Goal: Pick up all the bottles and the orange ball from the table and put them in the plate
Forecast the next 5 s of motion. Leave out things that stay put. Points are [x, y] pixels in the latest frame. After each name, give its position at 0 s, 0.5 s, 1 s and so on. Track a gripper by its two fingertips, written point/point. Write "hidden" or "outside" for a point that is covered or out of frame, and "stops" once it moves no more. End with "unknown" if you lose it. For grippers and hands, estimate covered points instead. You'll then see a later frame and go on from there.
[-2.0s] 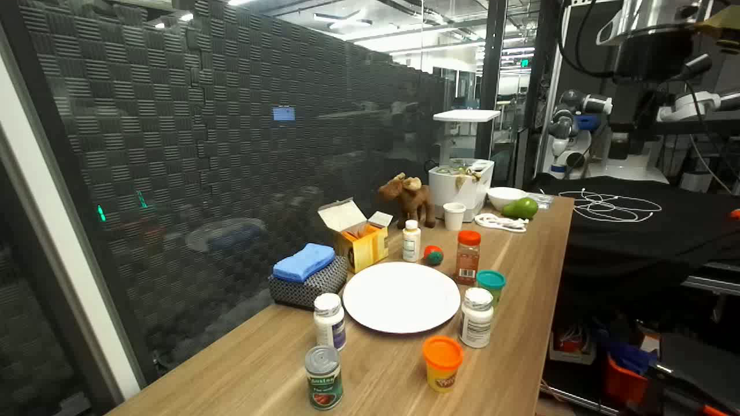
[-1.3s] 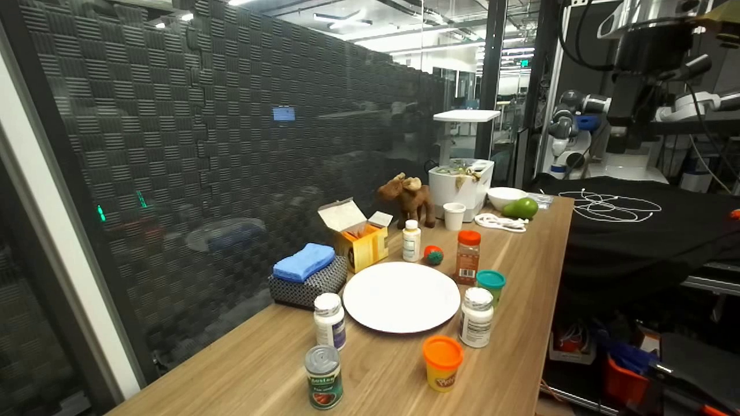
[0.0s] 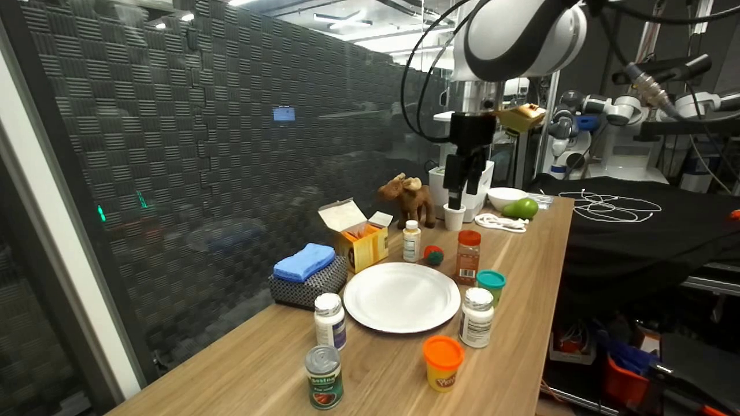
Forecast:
small white pill bottle: [412, 240] [412, 240] [412, 240] [412, 240] [412, 239] [414, 225] [415, 233] [396, 268] [390, 269] stops
gripper: [473, 194]/[457, 208] [443, 204]/[427, 218] [427, 212]/[410, 225] [421, 221]/[410, 230] [417, 223]/[411, 228] [418, 209]/[413, 213] [418, 214]/[414, 219] [399, 247]/[394, 255] [391, 245]/[386, 253] [389, 248]/[384, 257] [405, 205]/[389, 223]

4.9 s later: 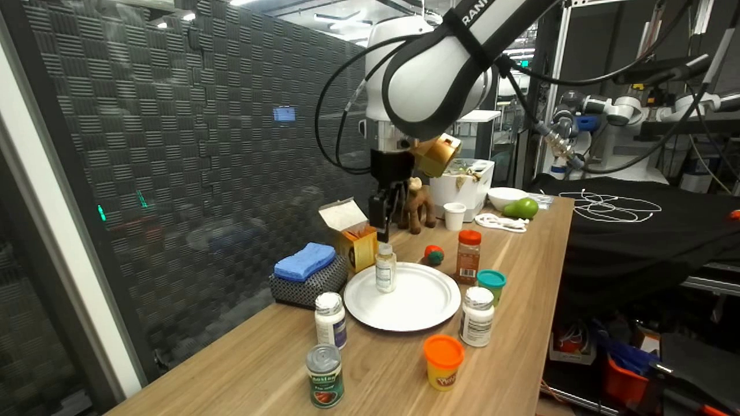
gripper: [396, 224]/[384, 241] [441, 192]/[423, 209] [459, 224]/[441, 240] [454, 239]/[434, 253] [449, 241]/[429, 254] [450, 247]/[434, 257] [446, 254]/[442, 257] [445, 248]/[435, 257] [438, 231]/[421, 247] [437, 243]/[420, 259] [435, 252]/[426, 261]

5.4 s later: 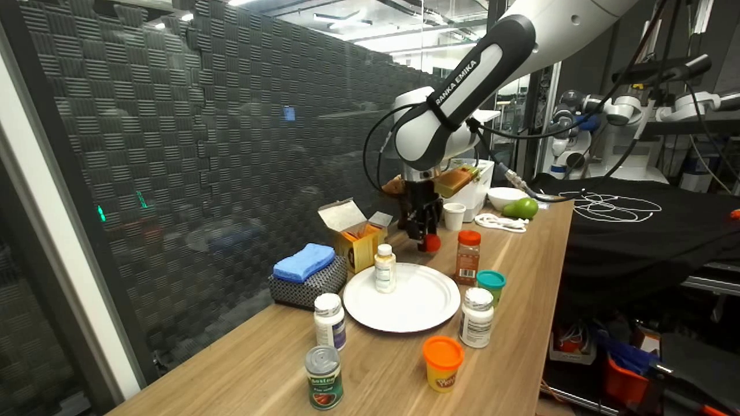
orange plush ball with green top: [429, 243] [421, 236] [419, 247] [418, 264] [414, 270] [413, 280] [410, 280] stops
gripper: [434, 242]/[425, 251] [425, 230]/[415, 238] [424, 263]/[415, 270] [415, 269]/[412, 275] [408, 271]/[407, 278] [406, 264]/[407, 278] [404, 255]/[407, 271] [419, 197]/[414, 210] [478, 202]/[468, 218] [484, 224]/[472, 243] [487, 223]/[475, 244]

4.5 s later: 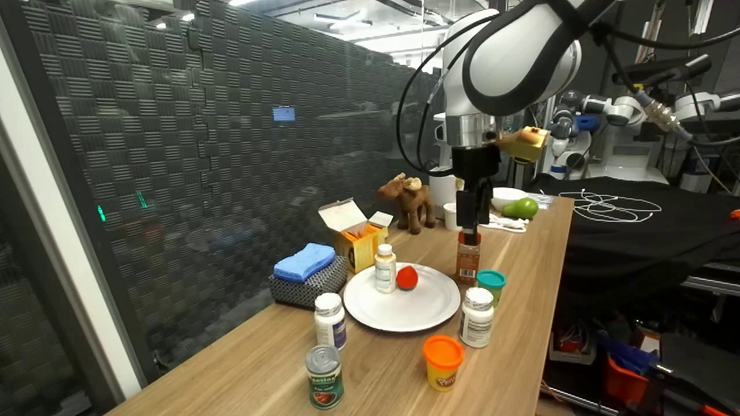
spice bottle with red cap: [467, 258] [467, 258] [467, 258] [467, 257] [465, 251] [458, 223] [448, 250] [436, 274] [419, 278] [413, 280] [411, 276]
gripper: [484, 224]/[473, 244] [486, 223]/[475, 244] [480, 228]/[469, 248] [476, 233]/[468, 247] [474, 232]/[468, 242] [468, 199]/[461, 208] [458, 219]/[452, 229] [444, 247]/[439, 259] [427, 251]/[422, 263] [419, 253]/[415, 266] [417, 248]/[414, 261]

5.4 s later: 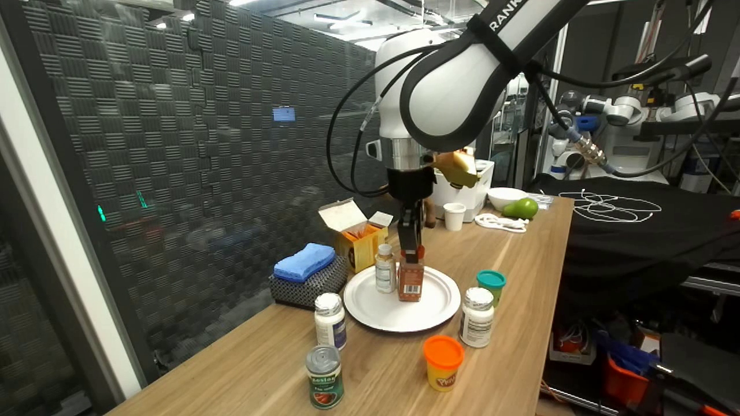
green tub with teal lid: [489, 288] [489, 288] [489, 288] [489, 288] [489, 288] [489, 288] [489, 288] [489, 288] [490, 288] [487, 285] [467, 263]
gripper: [416, 248]/[413, 261] [413, 248]/[410, 261] [409, 247]/[406, 261] [408, 232]/[400, 257] [436, 200]/[419, 220] [483, 210]/[461, 226] [503, 239]/[478, 254] [508, 263]/[482, 278] [514, 274]/[489, 289] [503, 280]/[489, 289] [485, 257]/[471, 266]

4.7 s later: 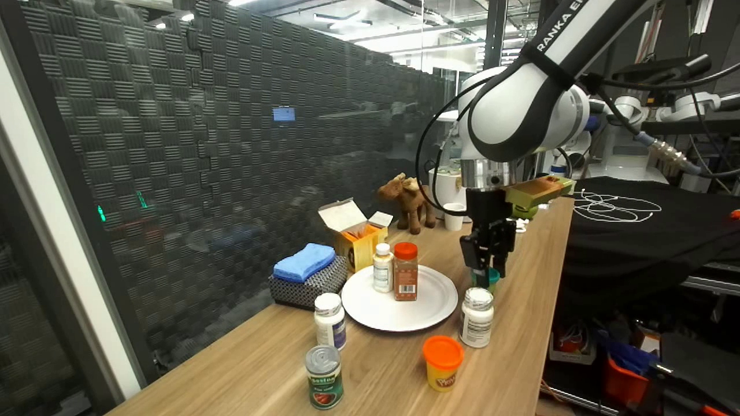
green tub with teal lid: [484, 283] [458, 253] [445, 268] [433, 278] [423, 280] [420, 275] stops
gripper: [500, 277]/[486, 286] [474, 246]/[460, 255] [457, 257]/[445, 266] [444, 270]/[435, 280] [436, 271]/[429, 282] [433, 266]/[429, 278] [433, 260]/[427, 277] [439, 228]/[431, 248] [480, 232]/[468, 252] [491, 270]/[480, 295] [499, 284]/[488, 312]

